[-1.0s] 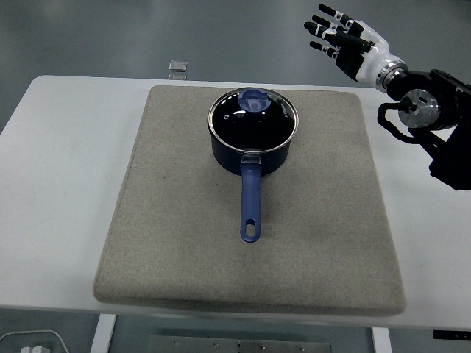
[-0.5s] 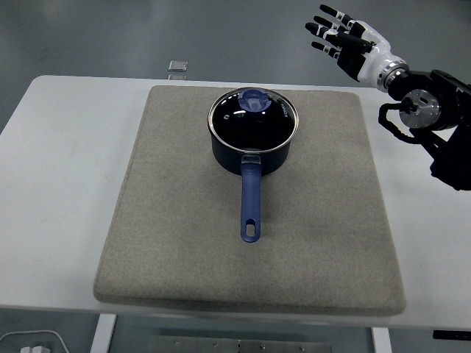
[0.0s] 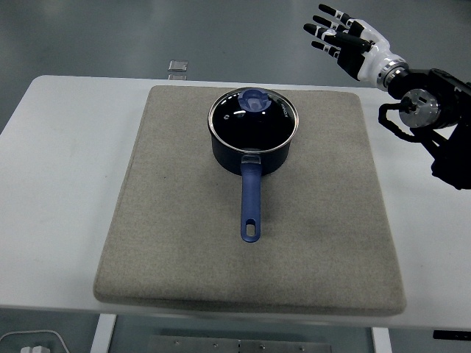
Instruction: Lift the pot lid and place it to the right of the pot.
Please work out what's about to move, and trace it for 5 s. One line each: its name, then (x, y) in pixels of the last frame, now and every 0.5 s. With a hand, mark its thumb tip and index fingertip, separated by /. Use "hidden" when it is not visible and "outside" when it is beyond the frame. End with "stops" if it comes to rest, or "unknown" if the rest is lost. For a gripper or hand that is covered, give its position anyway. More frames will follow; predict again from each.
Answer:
white and black robot hand: (305, 27)/(319, 7) (309, 27)/(324, 4) (280, 41)/(285, 2) (257, 73)/(246, 23) (273, 109)/(239, 66) (271, 116)/(234, 77) (265, 119)/(231, 81) (264, 119)/(234, 90) (263, 117)/(236, 94) stops

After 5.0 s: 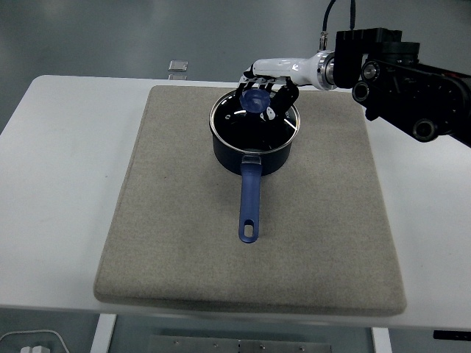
glass lid with blue knob: (255, 121) (257, 114) (298, 91) (342, 90) (359, 115) (350, 136) (342, 140) stops
white and black robot hand: (263, 118)/(237, 95) (263, 111)/(238, 89) (303, 86)/(279, 63) (349, 83)/(327, 61) (364, 111)/(347, 88) (354, 133)/(340, 111) (344, 138)/(333, 103) (339, 114)/(334, 70) (322, 79)/(326, 43) (314, 51)/(321, 28) (313, 43)/(319, 22)

